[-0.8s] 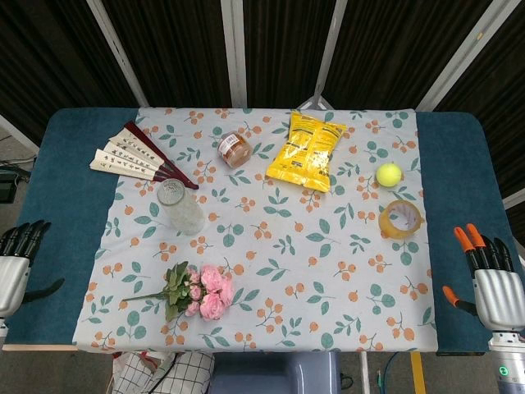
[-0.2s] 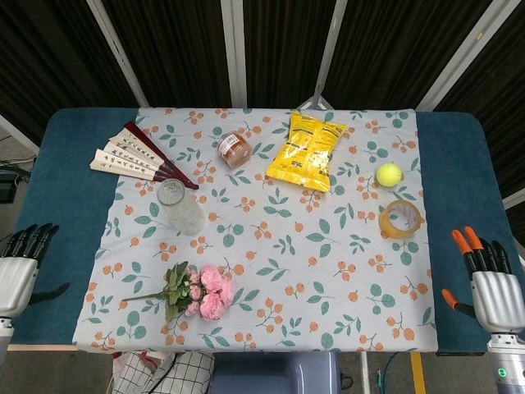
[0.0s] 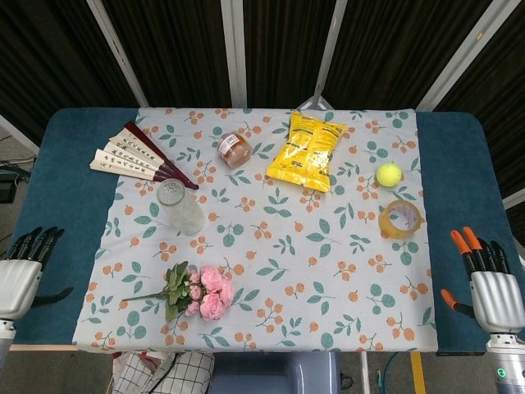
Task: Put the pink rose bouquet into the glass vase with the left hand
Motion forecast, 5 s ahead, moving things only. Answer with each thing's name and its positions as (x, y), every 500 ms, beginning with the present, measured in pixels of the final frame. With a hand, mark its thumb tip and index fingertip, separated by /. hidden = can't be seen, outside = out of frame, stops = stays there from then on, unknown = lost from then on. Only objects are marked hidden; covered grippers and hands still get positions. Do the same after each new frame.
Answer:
pink rose bouquet: (194, 292) (194, 292) (194, 292) (194, 292) (200, 284) (214, 276) (231, 250) (229, 193) (193, 152) (168, 142) (167, 138)
left hand: (72, 288)/(64, 230) (124, 311)/(132, 253) (172, 322)/(184, 265) (189, 313)/(200, 267) (197, 301)/(205, 264) (207, 292)/(213, 252) (215, 273)/(220, 213) (212, 226)/(208, 154) (179, 188)/(164, 126) (161, 175)/(139, 123) (164, 169)/(140, 125)
right hand: (442, 291)/(453, 231) (440, 291)/(449, 231) (445, 289)/(457, 230) (448, 289)/(461, 229) (448, 289)/(461, 229) (447, 290)/(459, 230) (447, 289)/(458, 230) (454, 286)/(468, 227) (463, 284)/(481, 226) (460, 283)/(477, 226) (458, 283)/(475, 226)

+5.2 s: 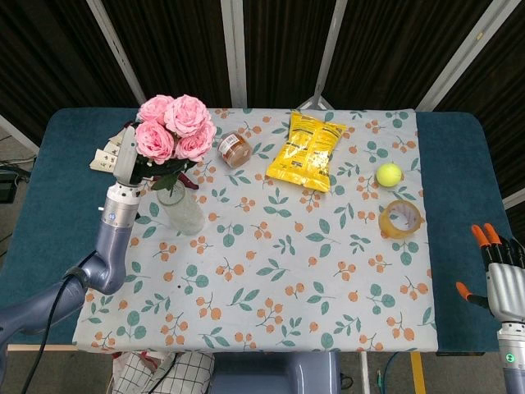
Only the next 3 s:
pink rose bouquet: (173, 139) (184, 150) (175, 157) (184, 169) (158, 190) (151, 195) (151, 195)
left hand: (171, 168)/(148, 126) (181, 178)/(159, 135) (170, 184)/(153, 145) (165, 197)/(164, 141) (127, 213)/(139, 159) (91, 236)/(91, 194) (73, 262)/(63, 217)

